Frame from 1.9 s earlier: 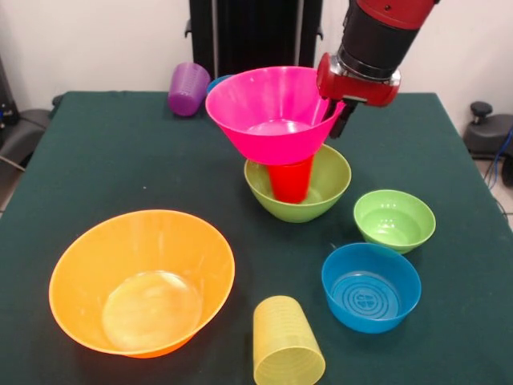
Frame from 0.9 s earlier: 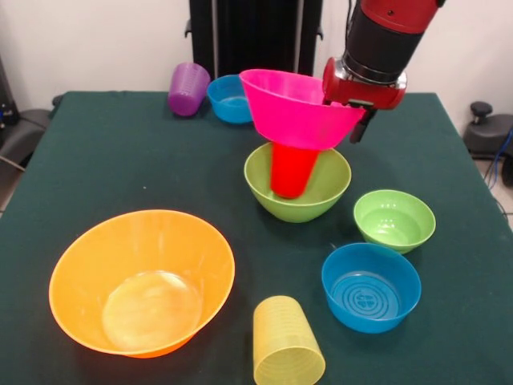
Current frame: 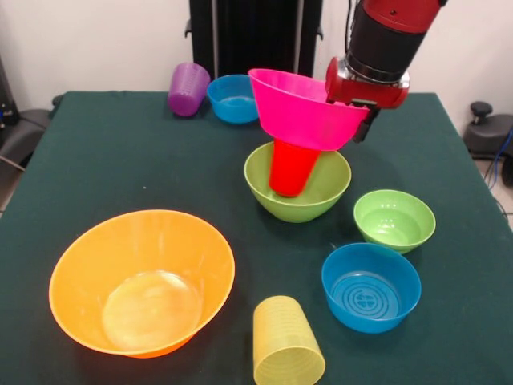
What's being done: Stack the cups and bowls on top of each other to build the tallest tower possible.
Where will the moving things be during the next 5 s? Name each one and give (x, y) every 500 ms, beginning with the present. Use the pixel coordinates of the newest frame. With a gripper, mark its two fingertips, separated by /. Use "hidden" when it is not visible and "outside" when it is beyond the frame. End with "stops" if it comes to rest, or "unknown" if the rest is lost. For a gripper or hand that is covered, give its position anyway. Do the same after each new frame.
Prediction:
pink bowl: (307, 110) (322, 113) (323, 116) (292, 117) (287, 126) (275, 107) (221, 74) (172, 64) (159, 93) (165, 144) (167, 155)
red cup: (293, 165) (289, 168) (284, 172) (288, 183) (301, 184) (306, 181) (308, 180) (304, 182) (300, 182) (307, 177) (311, 183)
gripper: (355, 140)/(328, 136) (366, 132)/(338, 129) (367, 125)/(339, 122) (358, 124)/(343, 123) (350, 119)/(350, 119) (342, 98)/(342, 98) (289, 46)/(289, 46) (233, 39)/(233, 39) (227, 75)/(214, 73) (229, 83)/(201, 81) (238, 98)/(211, 97)

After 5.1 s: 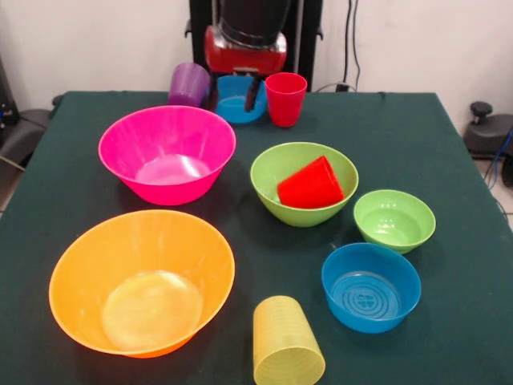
gripper: (248, 110)/(222, 110) (309, 161)/(285, 164) (308, 166)/(286, 169) (300, 162)/(276, 164) (309, 141)/(282, 141) (335, 127)/(306, 127) (355, 134)/(326, 135) (343, 143)/(315, 143) (328, 149)/(300, 148) (319, 182)/(291, 180) (322, 209)/(296, 209)

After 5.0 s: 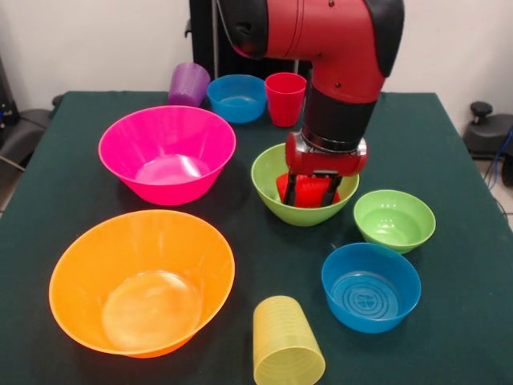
red cup: (308, 184) (307, 184) (305, 184) (305, 184) (306, 184) (306, 184) (300, 184) (292, 180) (286, 176) (284, 171) (282, 168)
large green bowl: (305, 183) (305, 183) (305, 183) (305, 183) (305, 183) (305, 183) (305, 183) (298, 179) (292, 176) stops
gripper: (323, 208)/(296, 208) (320, 206)/(293, 205) (316, 193)/(288, 192) (325, 188)/(297, 187) (339, 183)/(311, 184) (345, 183)/(318, 184) (336, 184)/(310, 184) (307, 184)/(283, 183) (287, 180)/(264, 179) (287, 181)/(264, 180) (266, 177)/(265, 177)

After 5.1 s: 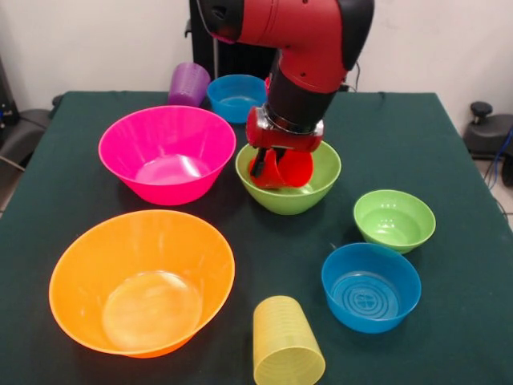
pink bowl: (167, 155) (167, 155) (167, 155) (167, 155) (167, 155) (167, 155) (174, 156) (183, 160) (190, 166) (191, 167) (193, 162)
red cup: (282, 168) (300, 156) (337, 103) (342, 57) (270, 48) (197, 85) (211, 135) (222, 143) (208, 129) (213, 129) (231, 144)
large green bowl: (289, 173) (290, 174) (293, 172) (293, 172) (293, 172) (293, 172) (297, 172) (304, 171) (310, 171) stops
gripper: (264, 177)/(263, 176) (275, 171)/(275, 171) (311, 115)/(311, 115) (328, 64)/(328, 64) (255, 59)/(255, 59) (156, 86)/(156, 86) (191, 151)/(191, 151) (219, 163)/(219, 163) (193, 141)/(193, 141) (190, 138)/(190, 138) (216, 156)/(216, 156)

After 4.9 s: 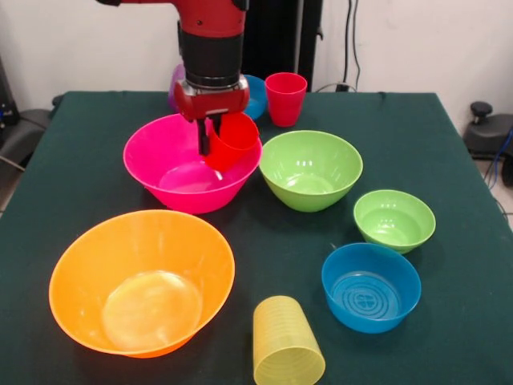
red cup: (231, 142) (231, 152) (221, 150) (195, 147) (194, 149) (198, 151) (198, 152) (195, 154) (196, 155) (199, 157) (193, 158)
gripper: (212, 150)/(212, 150) (214, 163)/(214, 163) (206, 161)/(206, 161) (178, 157)/(178, 157) (176, 159)/(176, 159) (183, 164)/(183, 164) (183, 165)/(183, 165) (179, 166)/(179, 166) (180, 166)/(180, 166) (184, 167)/(184, 167) (199, 167)/(174, 170)

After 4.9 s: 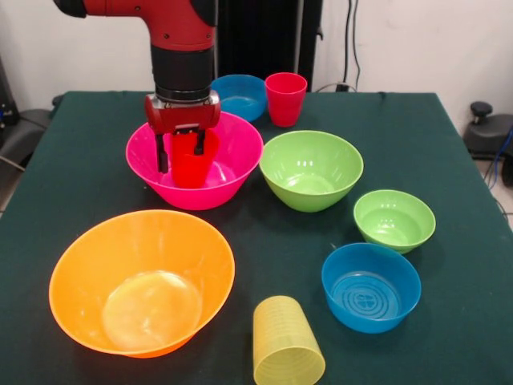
gripper: (199, 166)/(174, 170) (200, 167)/(174, 171) (206, 157)/(179, 161) (194, 104)/(165, 106) (218, 104)/(189, 107) (295, 117)/(269, 123) (294, 129)/(269, 135) (312, 150)/(288, 155) (322, 148)/(298, 152) (337, 140)/(312, 143) (395, 114)/(367, 117)

